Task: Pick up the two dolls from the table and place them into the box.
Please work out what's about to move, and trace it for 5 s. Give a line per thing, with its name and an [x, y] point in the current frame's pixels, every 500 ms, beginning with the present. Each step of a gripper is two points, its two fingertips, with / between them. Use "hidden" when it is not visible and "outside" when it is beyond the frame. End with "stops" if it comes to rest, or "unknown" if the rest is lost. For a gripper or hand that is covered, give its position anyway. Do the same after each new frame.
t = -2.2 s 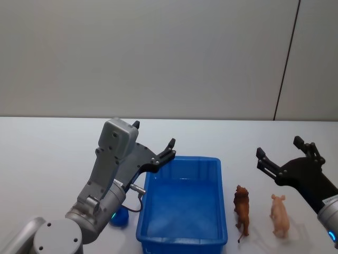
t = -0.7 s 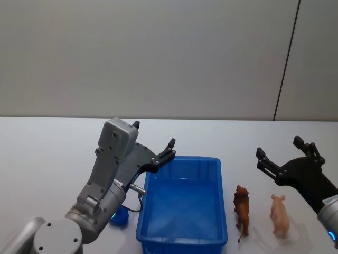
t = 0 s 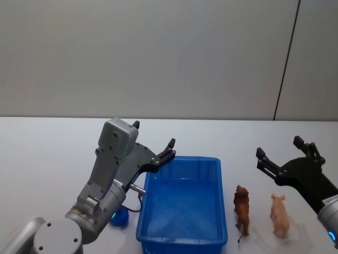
pink toy pig: [280, 216] [280, 216] [280, 216] [280, 216] [280, 216] [280, 216] [284, 212] [282, 199] [268, 176] [240, 162] [190, 196]
robot's right gripper: [264, 139]/[299, 128] [267, 145]/[302, 135] [277, 166]/[313, 159] [279, 190]/[315, 183] [274, 203]/[309, 197] [273, 208]/[301, 204] [281, 209]/[294, 207] [282, 195]/[296, 193] [270, 173]/[283, 170] [242, 161]/[255, 156] [200, 165]/[216, 156]

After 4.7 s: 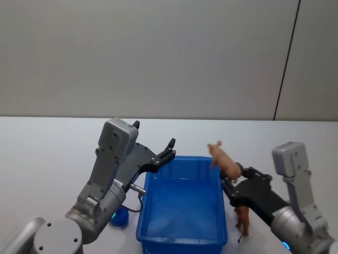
pink toy pig: [224, 161] [166, 219] [165, 222] stops
brown toy lion: [242, 210] [242, 210] [242, 210] [242, 210] [242, 210] [242, 210] [242, 210] [242, 210] [244, 207] [247, 195] [243, 178]
robot's right gripper: [227, 161]/[239, 155] [185, 170]/[206, 156] [184, 171]/[212, 154] [208, 171]/[239, 158] [237, 179]/[271, 169] [244, 193]/[278, 183] [238, 201]/[272, 190] [234, 206]/[264, 197] [238, 203]/[255, 199] [248, 196]/[258, 194] [245, 173]/[255, 171]

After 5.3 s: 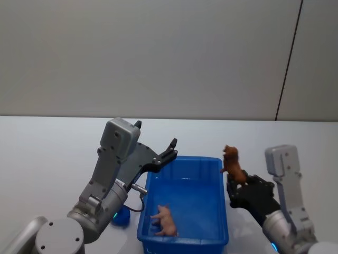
brown toy lion: [233, 167] [199, 189] [179, 202] stops
robot's left gripper: [142, 107]/[176, 124] [142, 107]/[176, 124] [142, 107]/[175, 124] [142, 107]/[176, 124] [140, 108]/[173, 125] [122, 118]/[157, 131] [107, 138]/[140, 147] [97, 156]/[129, 163] [94, 168]/[125, 175] [97, 176]/[126, 182] [102, 182]/[127, 188]
robot's right gripper: [231, 164]/[241, 161] [201, 163]/[221, 156] [203, 161]/[235, 151] [234, 158]/[268, 151] [247, 157]/[282, 152] [251, 157]/[287, 152] stops

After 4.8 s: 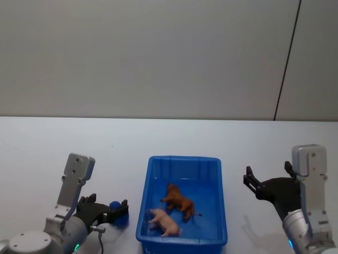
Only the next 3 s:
rounded blue toy: [118, 214] [118, 214] [115, 213] [117, 197] [131, 171] [162, 181] [187, 214]
robot's left gripper: [98, 179]/[127, 186] [106, 185]/[124, 189] [112, 188]/[121, 190] [116, 172]/[122, 174] [129, 145]/[134, 147] [154, 131]/[164, 137] [173, 127]/[196, 144]

